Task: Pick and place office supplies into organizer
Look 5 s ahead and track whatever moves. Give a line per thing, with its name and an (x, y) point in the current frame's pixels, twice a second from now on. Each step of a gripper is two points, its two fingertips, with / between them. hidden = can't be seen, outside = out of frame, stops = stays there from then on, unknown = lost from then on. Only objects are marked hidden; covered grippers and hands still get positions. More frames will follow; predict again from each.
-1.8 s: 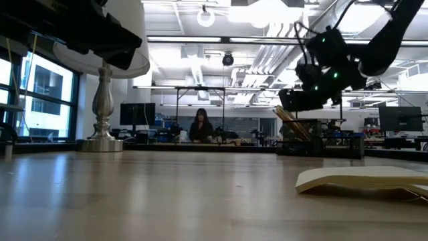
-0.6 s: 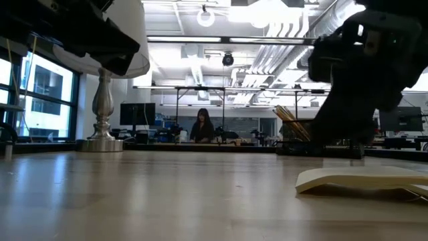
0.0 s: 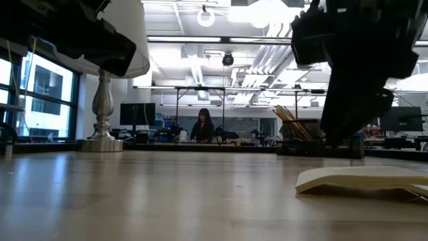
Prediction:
yellow sticky note pad: (366, 181) (366, 181) (366, 181) (366, 180) (354, 179) (295, 142) (244, 116) (250, 101) (305, 99) (337, 110) (337, 126)
robot's left gripper: (126, 49)/(125, 48) (126, 50)/(125, 49) (125, 48)/(124, 48) (125, 48)/(124, 47) (123, 53)/(122, 53) (122, 56)/(121, 55) (120, 60)/(119, 60) (114, 73)/(113, 73) (109, 68)/(108, 68) (112, 62)/(111, 62) (112, 63)/(111, 63)
robot's right gripper: (325, 133)/(329, 147) (334, 107)/(331, 117) (384, 173)/(359, 147) (410, 203)/(381, 166) (384, 198)/(366, 168) (319, 154)/(318, 153) (249, 87)/(249, 87) (239, 76)/(239, 76) (312, 83)/(312, 83) (349, 100)/(349, 100) (346, 113)/(346, 113)

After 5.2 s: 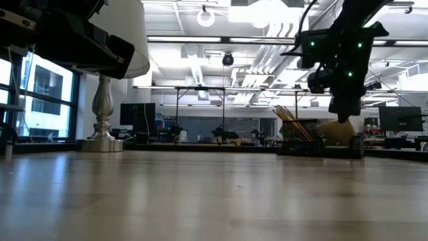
yellow sticky note pad: (336, 133) (336, 137) (336, 149) stops
robot's left gripper: (112, 63)/(111, 63) (112, 63)/(111, 63) (112, 63)/(111, 63) (112, 63)/(111, 63) (109, 60)/(109, 60) (110, 60)/(109, 60) (109, 62)/(108, 62) (109, 62)/(108, 62) (116, 57)/(115, 56) (132, 10)/(132, 9) (118, 30)/(118, 30)
robot's right gripper: (341, 121)/(341, 121) (341, 127)/(341, 126) (341, 131)/(342, 127) (330, 137)/(333, 137) (341, 154)/(343, 153) (340, 156)/(340, 156) (340, 153)/(340, 153) (340, 154)/(340, 154) (314, 120)/(314, 120) (264, 72)/(264, 72) (298, 51)/(298, 51)

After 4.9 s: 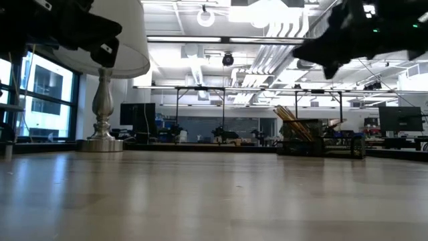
robot's left gripper: (120, 29)/(120, 29) (110, 25)/(109, 25) (99, 20)/(99, 20) (85, 17)/(85, 16) (92, 38)/(91, 38) (92, 39)/(91, 39) (92, 40)/(92, 39) (97, 48)/(97, 48) stops
robot's right gripper: (289, 54)/(289, 54) (317, 61)/(317, 61) (321, 67)/(321, 67) (321, 68)/(321, 68) (322, 74)/(322, 74) (323, 70)/(323, 70) (331, 67)/(331, 67) (329, 69)/(329, 69) (332, 67)/(332, 67) stops

